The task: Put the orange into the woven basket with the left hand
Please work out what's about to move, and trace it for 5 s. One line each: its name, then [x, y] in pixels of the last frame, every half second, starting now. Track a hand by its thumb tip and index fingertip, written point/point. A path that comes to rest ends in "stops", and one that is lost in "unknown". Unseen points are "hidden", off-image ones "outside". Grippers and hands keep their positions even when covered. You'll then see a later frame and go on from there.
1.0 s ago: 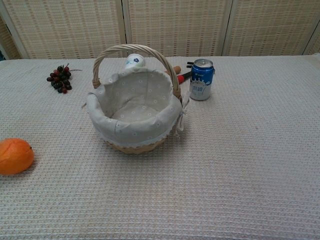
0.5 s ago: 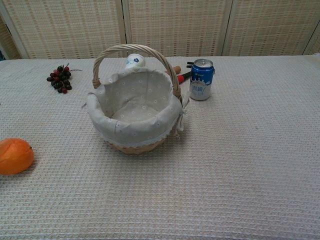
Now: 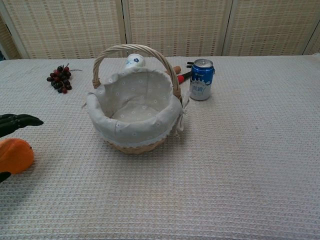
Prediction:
orange: [14, 156] [14, 156] [13, 157] [14, 147] [35, 96] [69, 74] [94, 77] [100, 72] [101, 77] [107, 84] [136, 100]
left robot hand: [10, 174]/[43, 123] [22, 172]/[50, 127] [19, 173]/[45, 128] [22, 160]/[40, 134] [48, 111]/[61, 92] [82, 89]/[94, 69] [107, 91]/[117, 69] [114, 86]/[127, 44] [117, 90]/[129, 33] [122, 99]/[131, 34] [127, 107]/[132, 33]

